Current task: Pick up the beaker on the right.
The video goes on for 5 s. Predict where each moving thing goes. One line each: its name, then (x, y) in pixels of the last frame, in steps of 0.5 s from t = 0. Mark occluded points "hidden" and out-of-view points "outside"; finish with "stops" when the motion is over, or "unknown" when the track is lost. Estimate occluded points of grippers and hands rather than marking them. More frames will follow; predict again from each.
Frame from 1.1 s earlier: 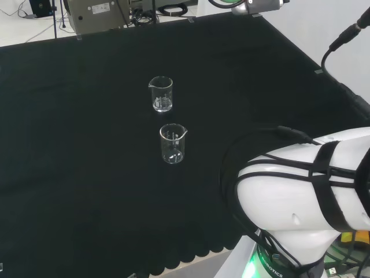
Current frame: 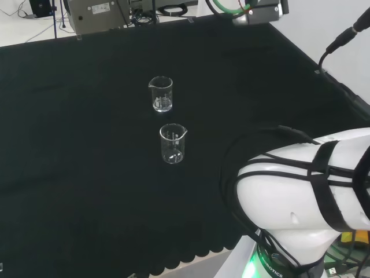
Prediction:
robot's hand: outside outside (201, 10) (187, 32) (181, 42) (185, 51) (183, 72) (175, 79) (164, 82) (160, 86) (161, 85)

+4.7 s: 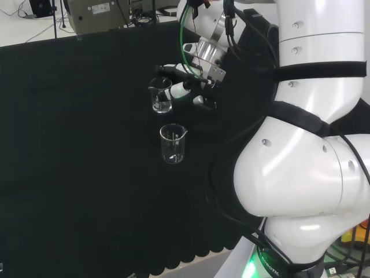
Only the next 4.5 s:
clear glass beaker: (161, 95) (161, 95) (161, 95) (161, 95) (161, 95) (161, 95) (160, 95) (159, 96) (162, 92) (166, 75)
robot's hand: (160, 86) (162, 86) (160, 87) (157, 88) (158, 89) (155, 90) (155, 93) (151, 88) (154, 88) (156, 66)

